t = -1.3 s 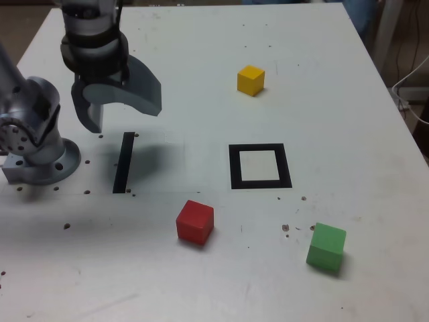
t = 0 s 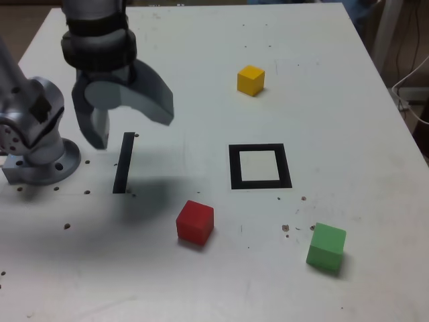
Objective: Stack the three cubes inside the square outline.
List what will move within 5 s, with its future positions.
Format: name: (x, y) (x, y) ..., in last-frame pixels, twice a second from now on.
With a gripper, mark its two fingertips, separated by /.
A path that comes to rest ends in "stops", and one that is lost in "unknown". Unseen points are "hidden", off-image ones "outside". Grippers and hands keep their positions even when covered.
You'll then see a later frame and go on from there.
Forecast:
red cube: (195, 222) (195, 222) (195, 222) (195, 222) (195, 222) (195, 222) (196, 222) (217, 197) (239, 172) (254, 151) (260, 156)
gripper: (172, 138)/(106, 138) (204, 169)/(134, 170) (222, 213)/(155, 208) (224, 225)/(166, 212) (216, 228)/(173, 215) (207, 224)/(183, 217) (199, 219)/(189, 216) (239, 168)/(228, 166) (261, 154)/(250, 153) (256, 151)/(244, 150) (267, 157)/(250, 156)

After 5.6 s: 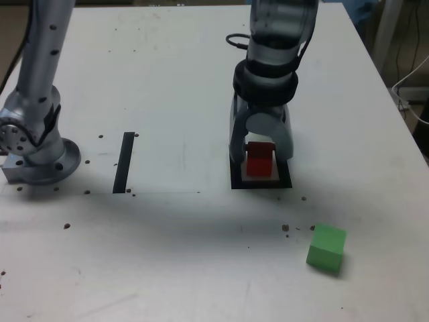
yellow cube: hidden hidden (251, 80) (251, 80) (251, 80) (251, 80) (251, 80) (249, 80) (249, 77) (244, 68) (233, 85)
gripper: (300, 159)/(243, 153) (286, 138)/(228, 130) (281, 95)/(225, 88) (282, 69)/(229, 59) (273, 71)/(225, 54) (276, 95)/(234, 78) (268, 98)/(237, 85) (256, 90)/(241, 85) (253, 85)/(242, 82) (252, 69)/(241, 65) (238, 94)/(223, 92)

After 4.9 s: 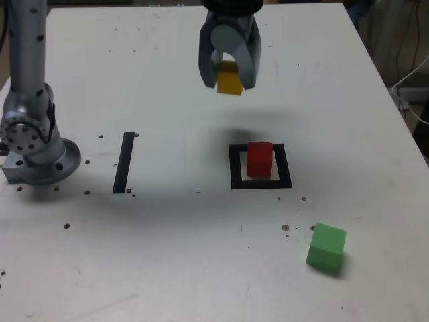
yellow cube: (230, 78) (246, 111) (254, 130) (259, 137) stops
gripper: (238, 86)/(224, 83) (252, 121)/(236, 121) (262, 138)/(248, 137) (264, 147)/(249, 147) (273, 146)/(251, 145) (291, 147)/(246, 145) (297, 140)/(236, 136) (293, 132)/(225, 131) (325, 189)/(248, 183) (357, 237)/(284, 231) (349, 259)/(291, 253)

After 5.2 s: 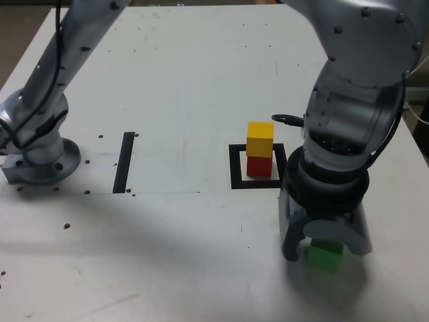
green cube: (326, 247) (328, 248) (333, 247) (310, 188) (280, 115) (252, 93) (255, 102) (259, 111) (261, 118) stops
gripper: (348, 251)/(298, 247) (334, 253)/(312, 251) (328, 254)/(320, 254) (312, 198)/(305, 198) (279, 113)/(272, 113) (251, 99)/(245, 99) (268, 115)/(261, 115) (265, 122)/(256, 122) (271, 125)/(254, 124) (288, 128)/(249, 126) (309, 120)/(245, 117)

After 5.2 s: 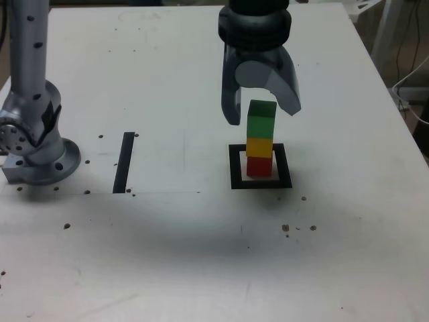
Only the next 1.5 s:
gripper: (303, 118)/(239, 114) (288, 107)/(221, 104) (229, 112)/(164, 106) (197, 131)/(137, 122)

